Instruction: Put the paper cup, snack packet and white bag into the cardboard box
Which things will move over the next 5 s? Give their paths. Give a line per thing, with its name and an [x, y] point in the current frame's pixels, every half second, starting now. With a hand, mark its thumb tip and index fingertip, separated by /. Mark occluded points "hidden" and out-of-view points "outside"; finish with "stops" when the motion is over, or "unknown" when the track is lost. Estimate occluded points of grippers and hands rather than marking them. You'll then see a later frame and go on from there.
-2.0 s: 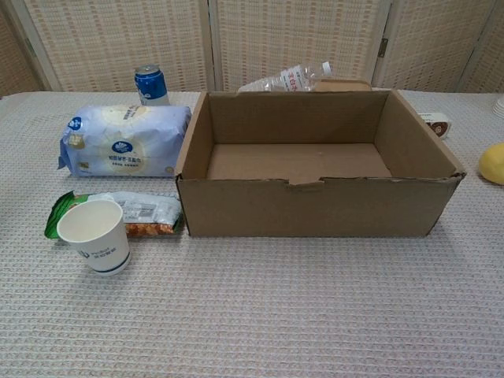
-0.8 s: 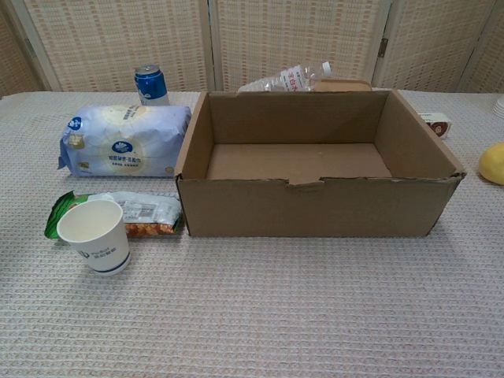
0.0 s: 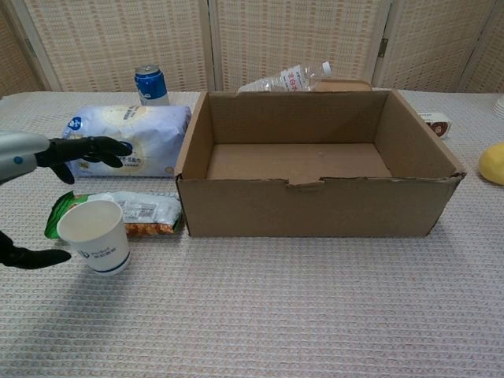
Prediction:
white paper cup: [96, 235] [96, 235] [96, 235] [96, 235] [94, 235] [87, 241] [54, 167] [85, 57] [216, 41] [284, 73] [283, 173]
left robot hand: [71, 255]/[132, 151] [96, 245]/[151, 161] [84, 252]/[143, 170] [86, 261]/[139, 194] [85, 259]/[125, 213] [83, 258]/[115, 215] [48, 183]/[81, 141] [77, 67]/[103, 25] [216, 50]/[232, 4] [279, 58]/[298, 0] [172, 40]/[189, 0]

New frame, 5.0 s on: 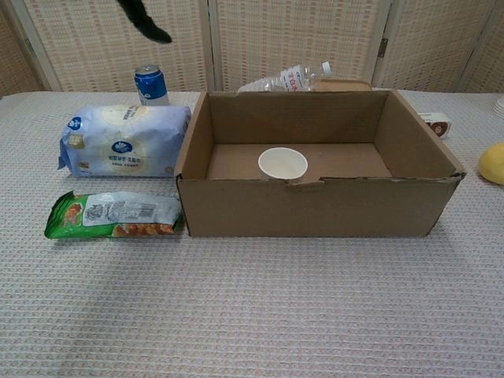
green snack packet: [113, 215] [113, 215] [113, 215] [113, 215] [113, 215] [113, 215] [110, 216] [90, 216] [59, 172] [52, 42] [175, 11]
left robot hand: [172, 40]/[189, 0] [0, 134]/[32, 63] [41, 200]/[83, 134] [70, 222]/[111, 159] [84, 224]/[124, 161] [101, 231]/[137, 170] [109, 236]/[138, 183] [98, 228]/[108, 192] [62, 187]/[81, 148] [56, 61]/[79, 25] [186, 20]/[197, 2]

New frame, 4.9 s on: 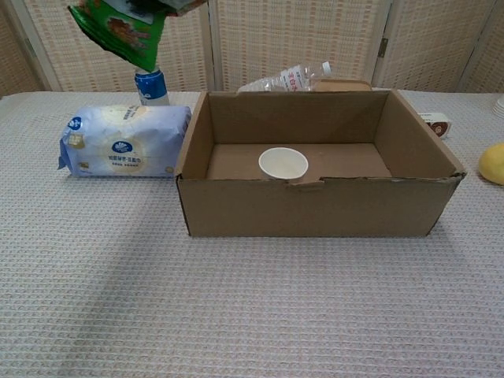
white paper cup: [283, 173] [283, 173] [283, 173] [268, 158] stops
green snack packet: [150, 4] [278, 41] [287, 71] [266, 147] stops
white and pale blue tissue bag: [125, 141] [125, 141] [125, 141] [125, 141] [125, 141] [125, 141] [125, 141] [125, 141] [124, 139] [112, 112] [123, 33]
left robot hand: [161, 11]/[173, 0] [283, 55]/[290, 9] [292, 87]/[302, 9] [235, 68]/[236, 3] [155, 90]/[173, 29] [108, 117]/[137, 60] [113, 139]/[145, 88] [113, 149]/[146, 103] [106, 153]/[135, 109] [93, 125]/[117, 81] [103, 48]/[125, 14]

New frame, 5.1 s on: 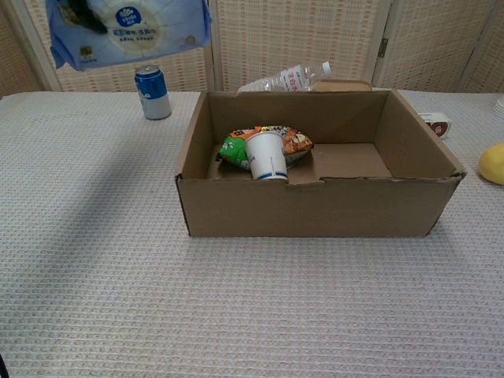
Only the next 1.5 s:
white paper cup: [266, 157] [266, 157] [266, 157] [251, 164]
white and pale blue tissue bag: [128, 16] [266, 1] [294, 55] [320, 100]
left robot hand: [107, 31]/[128, 0] [238, 20]/[260, 0] [262, 72]/[289, 16] [229, 58]/[245, 4]

